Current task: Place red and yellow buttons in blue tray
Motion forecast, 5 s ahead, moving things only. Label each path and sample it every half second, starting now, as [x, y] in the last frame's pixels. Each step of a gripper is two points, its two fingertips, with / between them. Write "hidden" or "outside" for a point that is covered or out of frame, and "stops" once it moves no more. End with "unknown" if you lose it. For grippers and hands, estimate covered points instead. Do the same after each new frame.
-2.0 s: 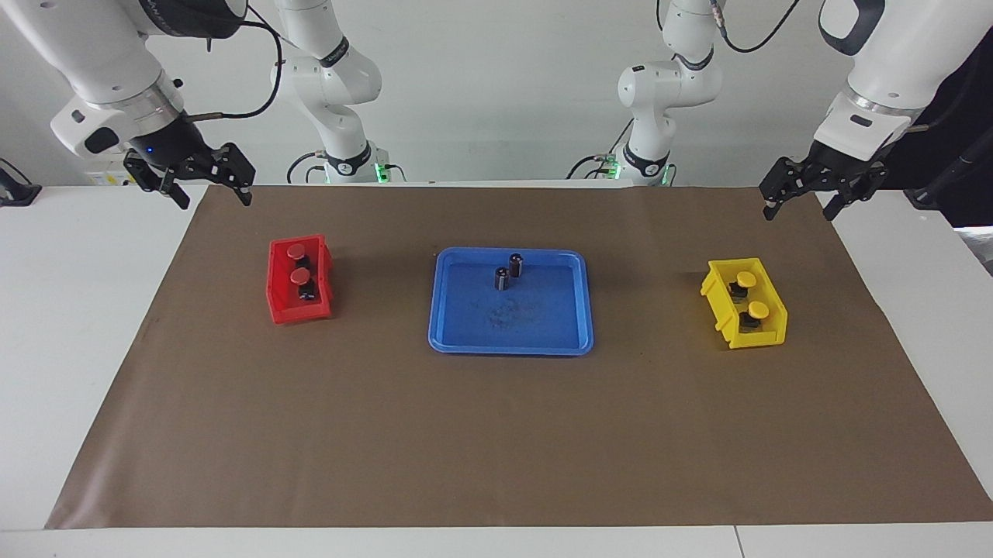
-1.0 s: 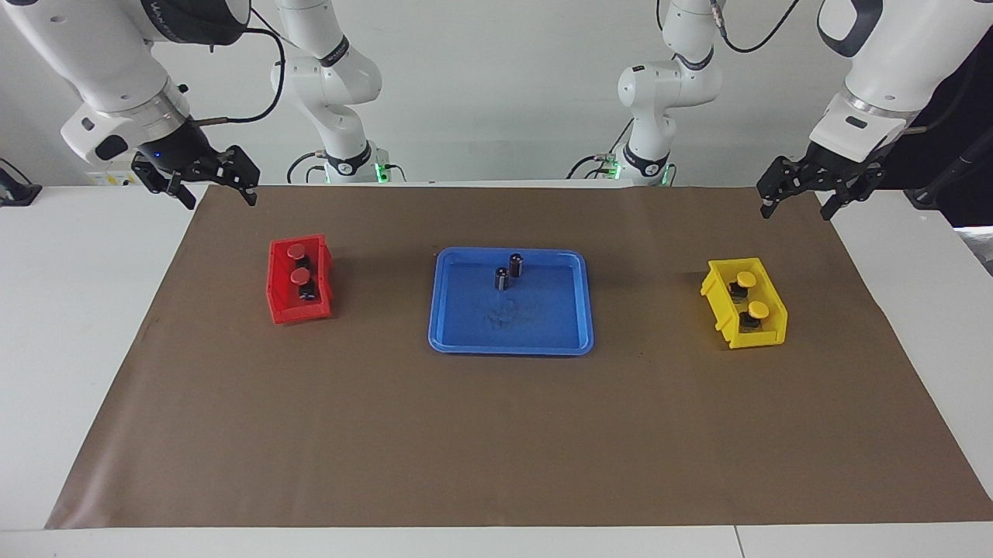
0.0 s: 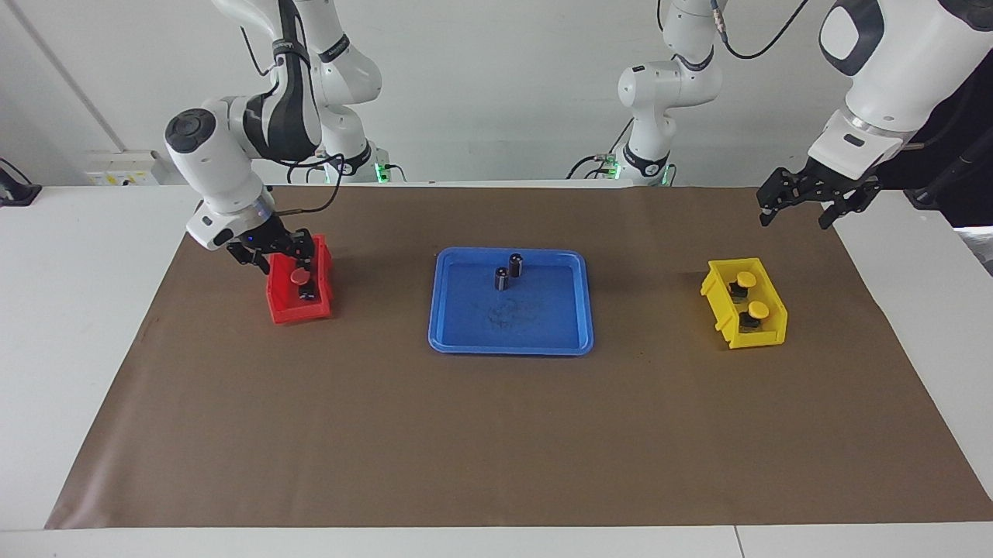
red push button: [304, 285] [304, 285] [304, 285] [304, 285] [304, 285] [301, 284] [291, 275] [312, 270] [429, 293] [496, 310] [497, 310]
robot's left gripper: [768, 221]/[823, 223] [767, 222]/[821, 224] [769, 223]/[823, 225] [770, 222]/[824, 224] [767, 222]/[820, 224] [766, 222]/[818, 224] [767, 250]/[818, 251] [765, 302]/[802, 302] [749, 317]/[781, 316] [747, 316]/[776, 315] [753, 316]/[772, 315]
robot's right gripper: [270, 272]/[307, 269] [282, 277]/[313, 273] [281, 282]/[312, 278] [284, 282]/[313, 278] [285, 283]/[314, 279] [290, 283]/[308, 280] [267, 271]/[287, 268] [306, 262]/[329, 259] [456, 290]/[477, 291] [487, 307]/[506, 308] [488, 306]/[507, 307]

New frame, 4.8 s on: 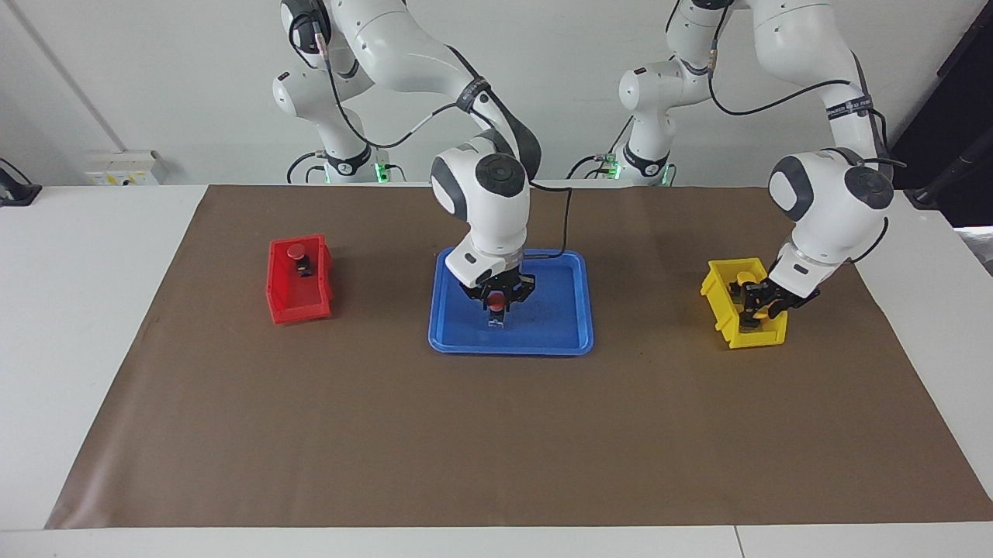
yellow push button: [754, 316] [757, 315] [745, 290] [613, 288] [559, 299] [543, 312] stops
robot's left gripper: [750, 316]/[772, 316] [756, 315]/[775, 314] [766, 277]/[788, 275] [598, 284]/[619, 281] [547, 298]/[566, 296] [533, 315]/[552, 311] [528, 315]/[556, 309] [573, 295]/[619, 287] [688, 267]/[740, 264] [758, 229]/[813, 232] [764, 225]/[818, 229]
robot's right gripper: [486, 307]/[505, 308] [488, 305]/[508, 306] [472, 303]/[505, 304] [332, 264]/[368, 262] [280, 249]/[312, 243] [280, 260]/[310, 253] [281, 259]/[309, 252] [284, 258]/[310, 252] [287, 257]/[312, 251] [290, 256]/[307, 252] [268, 250]/[288, 245]

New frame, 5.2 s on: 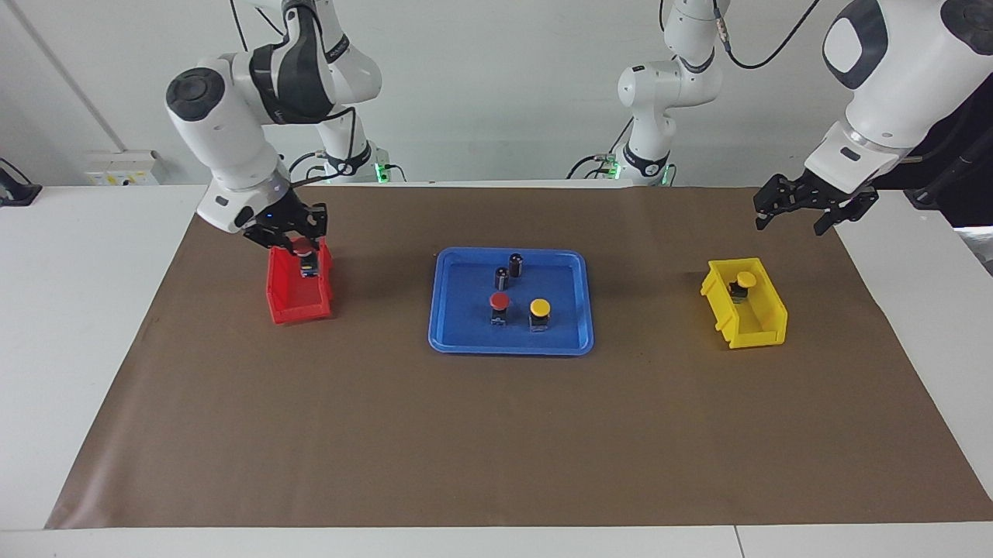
red push button: [306, 259] [411, 288] [448, 308] [457, 314] stops
yellow push button: [742, 287] [742, 287] [742, 287] [742, 287] [742, 287] [742, 287] [742, 287] [742, 287] [729, 285] [694, 282] [614, 293]
robot's left gripper: [764, 225]/[818, 229] [763, 225]/[818, 229] [764, 225]/[818, 230] [767, 236]/[818, 238] [757, 264]/[795, 264] [743, 277]/[775, 275] [735, 282]/[765, 279] [733, 282]/[760, 279] [742, 281]/[759, 279] [721, 267]/[740, 264] [597, 285]/[615, 282]
robot's right gripper: [290, 251]/[310, 247] [404, 281]/[424, 279] [443, 302]/[463, 301] [448, 309]/[467, 308] [452, 307]/[471, 306] [436, 309]/[471, 306] [335, 285]/[385, 290] [219, 222]/[275, 228] [176, 208]/[233, 212] [165, 204]/[219, 210] [167, 206]/[221, 212]

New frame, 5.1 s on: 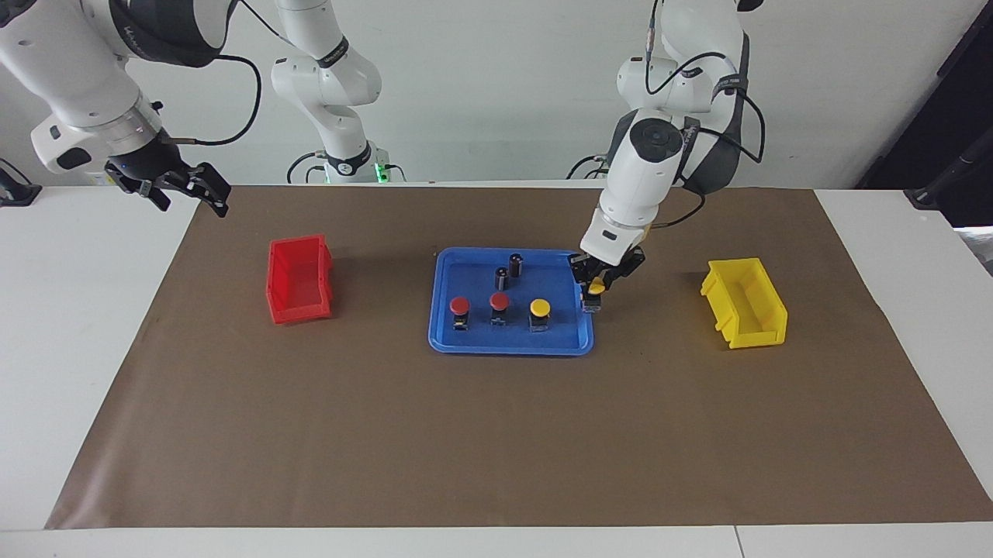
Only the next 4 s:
yellow push button: [594, 296] [576, 305] stops
robot's left gripper: [587, 289]/[606, 286] [568, 299]/[586, 297] [563, 304]/[580, 302] [557, 305]/[584, 301] [588, 285]/[619, 280] [689, 260]/[737, 256] [763, 242]/[810, 236] [777, 199]/[827, 197] unknown

